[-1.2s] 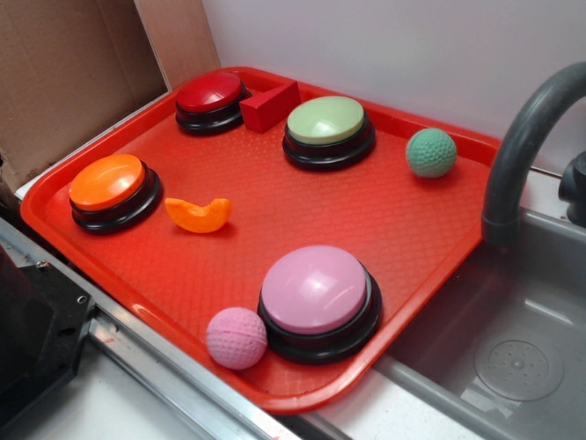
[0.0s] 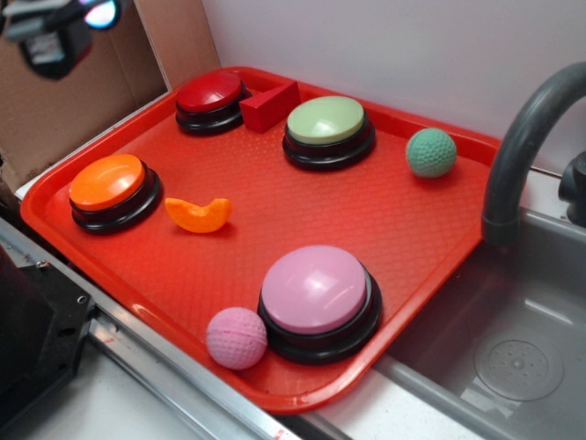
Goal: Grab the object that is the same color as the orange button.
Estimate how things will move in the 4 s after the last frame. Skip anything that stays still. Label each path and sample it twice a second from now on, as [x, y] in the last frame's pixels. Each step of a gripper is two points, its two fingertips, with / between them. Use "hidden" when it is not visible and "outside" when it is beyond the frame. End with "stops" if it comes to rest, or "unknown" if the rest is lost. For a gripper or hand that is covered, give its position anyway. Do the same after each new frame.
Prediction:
orange toy fruit slice: [198, 216] [198, 216] [198, 216] [198, 216] [198, 216] [198, 216] [200, 216] [166, 181] [146, 160]
robot's right gripper: [114, 29]/[89, 62] [128, 94]/[73, 127] [160, 157]/[120, 185] [175, 185]/[145, 224] [197, 158]/[170, 199] [204, 192]/[177, 229] [208, 210]/[190, 235] [197, 228]/[186, 246] [56, 154]/[58, 171]

